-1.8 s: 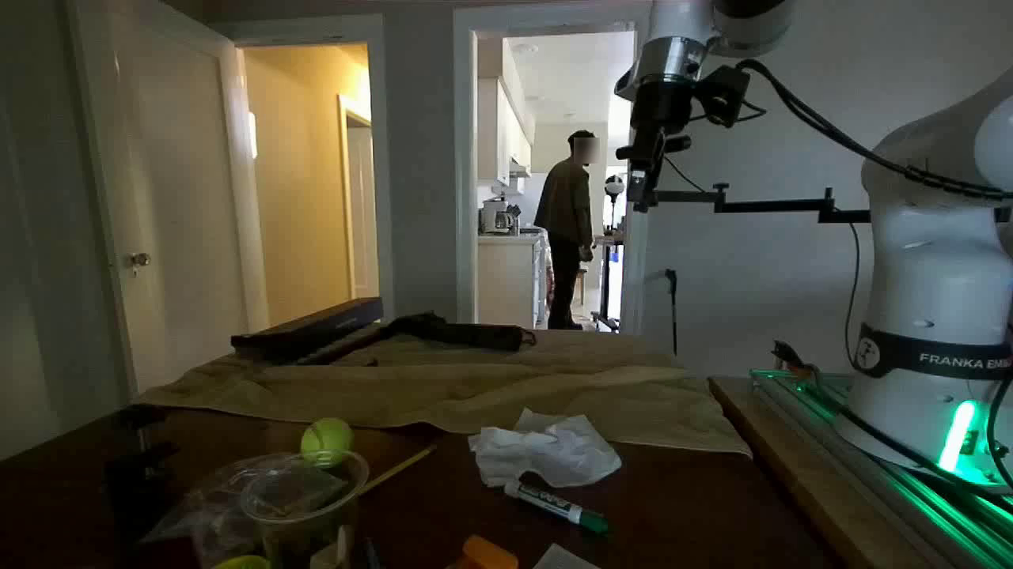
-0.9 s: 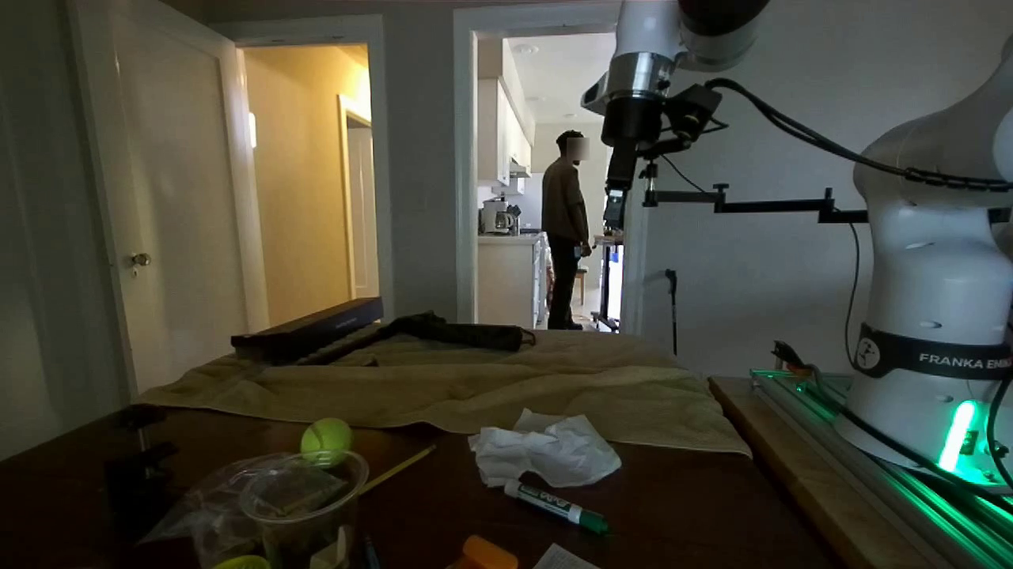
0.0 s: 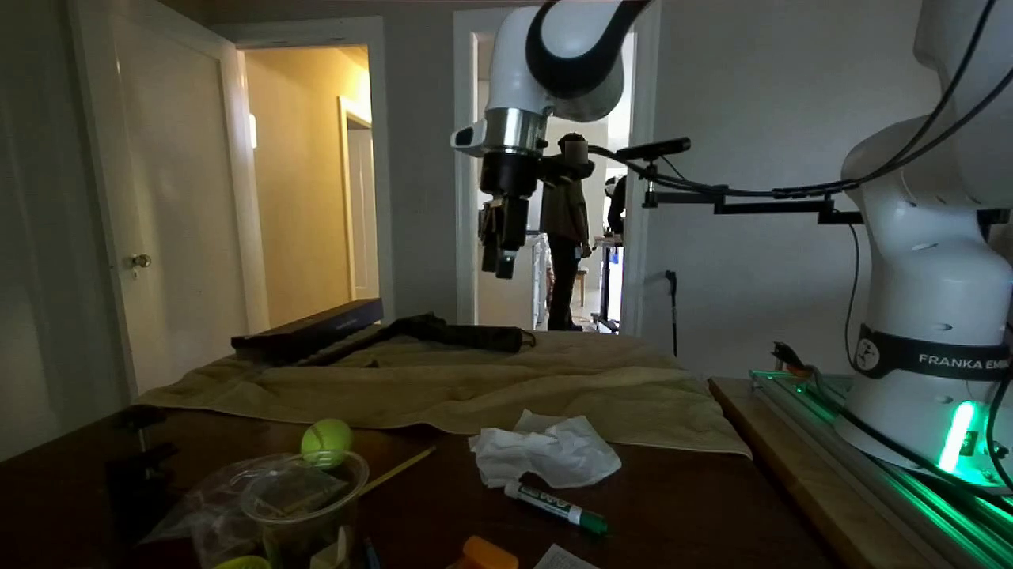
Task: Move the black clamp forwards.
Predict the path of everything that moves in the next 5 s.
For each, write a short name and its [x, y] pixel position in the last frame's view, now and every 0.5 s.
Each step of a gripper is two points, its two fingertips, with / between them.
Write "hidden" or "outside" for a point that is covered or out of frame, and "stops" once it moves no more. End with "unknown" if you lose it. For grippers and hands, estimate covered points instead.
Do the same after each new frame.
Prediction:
gripper: [491, 271]/[504, 278] [411, 286]/[429, 292] [346, 319]/[361, 322] [292, 350]/[316, 361] [277, 346]/[305, 361] [267, 352]/[288, 370] [222, 369]/[236, 391] [198, 379]/[207, 403] stops

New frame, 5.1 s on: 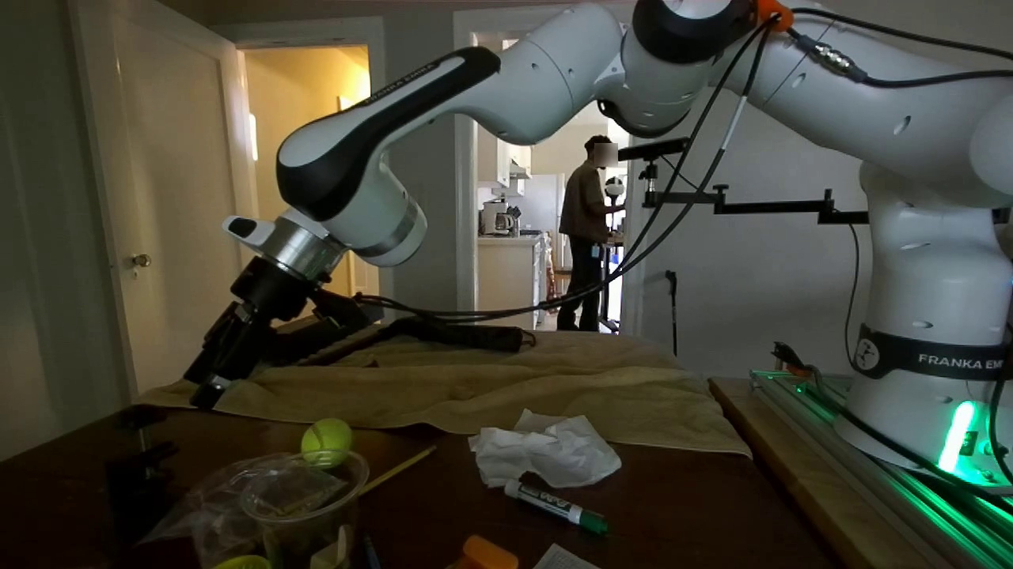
black clamp: [139, 480] [139, 480] [139, 480] [139, 480] [137, 482] [133, 486] [134, 492] [157, 496] [241, 498] [266, 502] [285, 504]
clear plastic bag: [231, 506] [231, 506] [231, 506] [231, 506] [231, 506] [231, 506] [232, 506] [242, 504] [301, 484] [316, 490] [329, 492]
yellow pencil: [380, 479] [380, 479] [380, 479] [380, 479] [380, 479] [380, 479] [380, 479] [380, 479] [391, 482] [395, 481] [401, 479]
gripper: [195, 383]/[202, 407] [185, 376]/[186, 403] [179, 390]/[177, 406] [175, 400]/[174, 409] [168, 412]/[166, 418] [156, 416]/[155, 418] [150, 422]/[149, 424] [188, 427]/[190, 428] [262, 423]/[266, 423] [275, 426]/[282, 425] [293, 426]/[300, 424]

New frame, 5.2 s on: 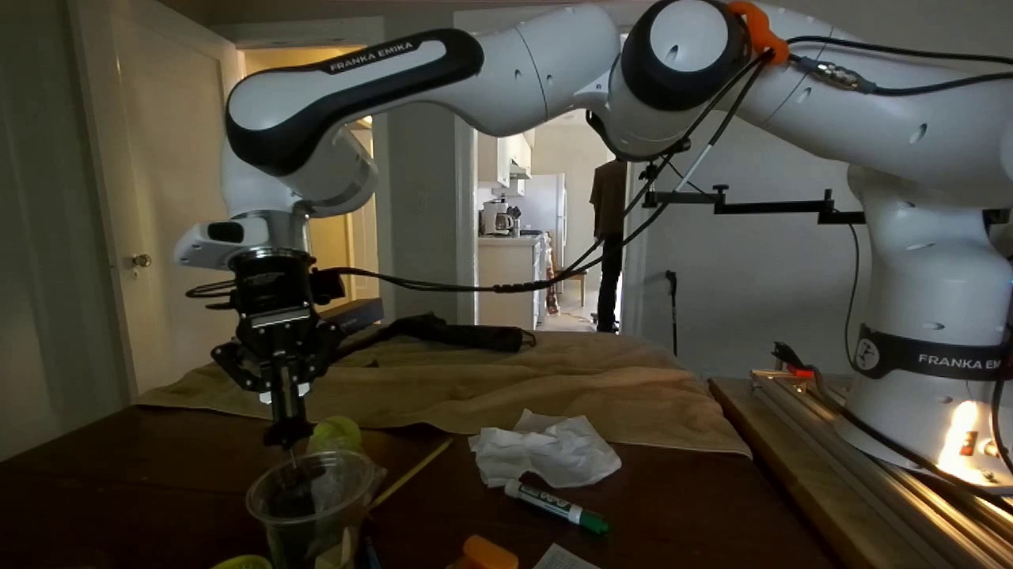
gripper: [289, 426]/[302, 422] [230, 414]/[279, 410] [188, 368]/[231, 380] [269, 309]/[287, 316] [313, 292]/[331, 294] [277, 356]/[273, 365] [279, 383]/[268, 400] [313, 398]/[292, 412] [326, 401]/[293, 419] [323, 388]/[293, 414] [324, 388]/[293, 414]

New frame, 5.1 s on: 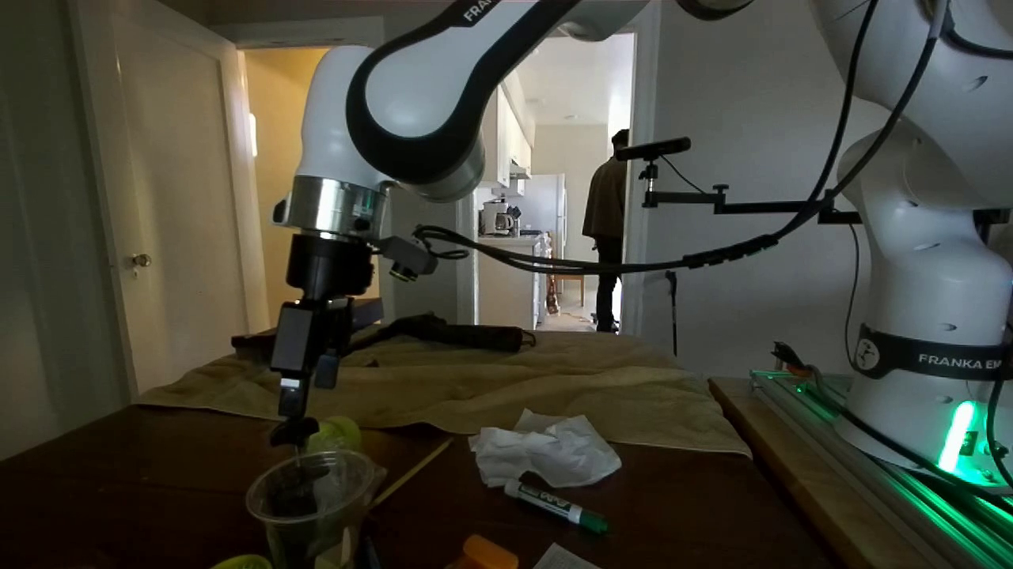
black clamp: [298, 503] [298, 503] [298, 503] [298, 503] [299, 503] [310, 499] [329, 493] stops
clear plastic bag: [336, 493] [336, 493] [336, 493] [336, 493] [336, 493] [346, 489] [363, 481] [368, 478] stops
blue pen: [372, 555] [372, 555] [372, 555] [372, 555] [372, 555] [384, 552] [405, 548] [428, 544] [443, 542] stops
gripper: [324, 387]/[293, 414] [327, 386]/[296, 411] [331, 396]/[299, 422] [328, 413]/[303, 435] [319, 425]/[305, 438] [318, 424]/[308, 438] [337, 414]/[338, 427] [340, 411]/[349, 420] [317, 394]/[315, 421] [345, 413]/[308, 457] [352, 403]/[299, 447]

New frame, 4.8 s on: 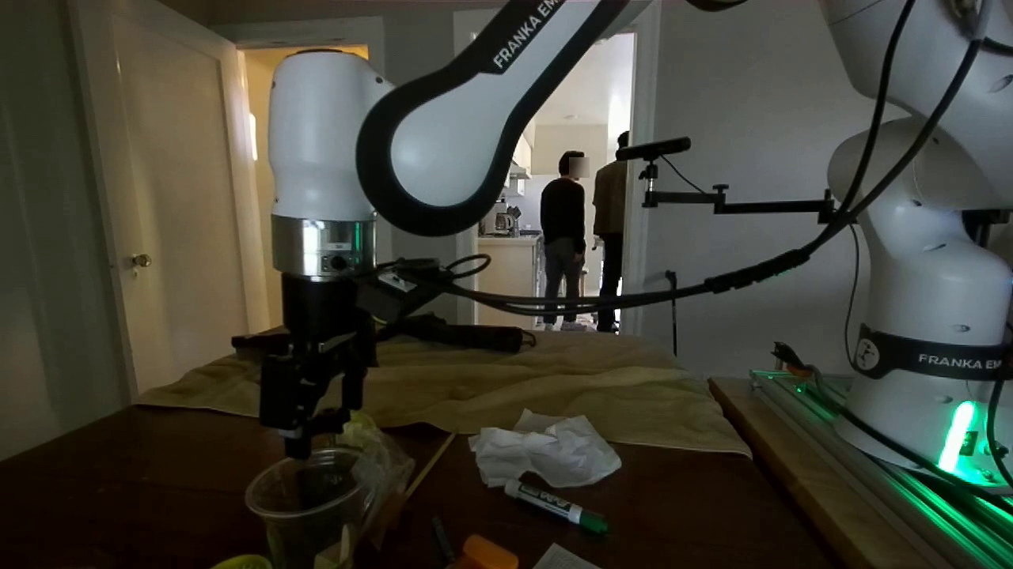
gripper: [350, 407]/[300, 452] [357, 401]/[302, 444] [377, 393]/[327, 436] [386, 387]/[339, 426] [381, 401]/[354, 423] [383, 398]/[349, 427] [387, 389]/[339, 430] [390, 388]/[339, 427] [391, 390]/[337, 427] [384, 401]/[348, 427] [364, 409]/[352, 417]

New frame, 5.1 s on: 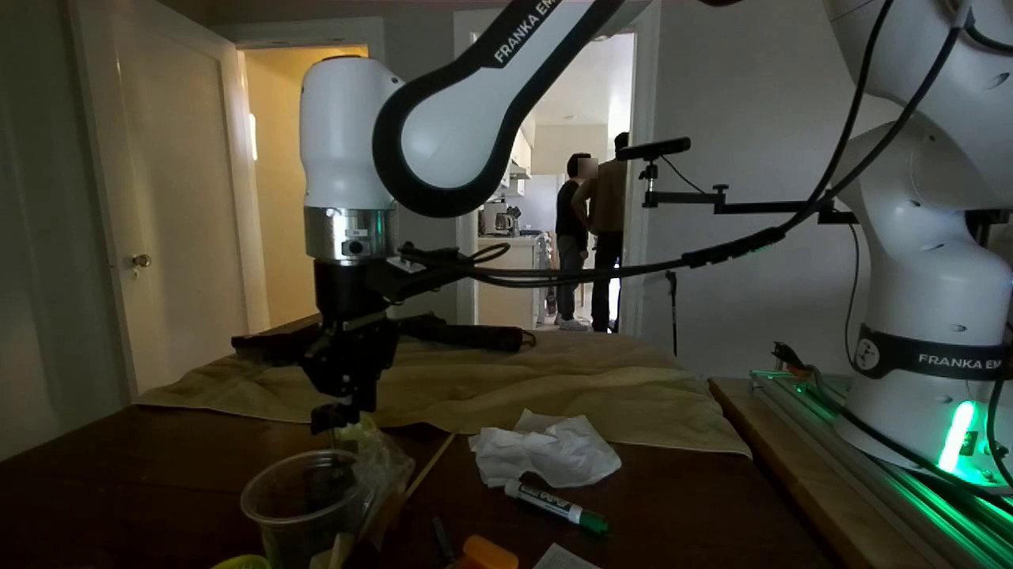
black clamp: [334, 490] [332, 492] [332, 492] [333, 491] [336, 489] [339, 486] [342, 482] [339, 484] [356, 486] [371, 488] [372, 490]
gripper: [365, 408]/[350, 418] [385, 402]/[344, 432] [388, 395]/[338, 432] [382, 391]/[326, 423] [375, 402]/[336, 424] [363, 413]/[349, 421] [359, 416]/[354, 420] [360, 419]/[357, 422] [378, 418]/[378, 421] [386, 417]/[393, 425] [383, 398]/[393, 422]

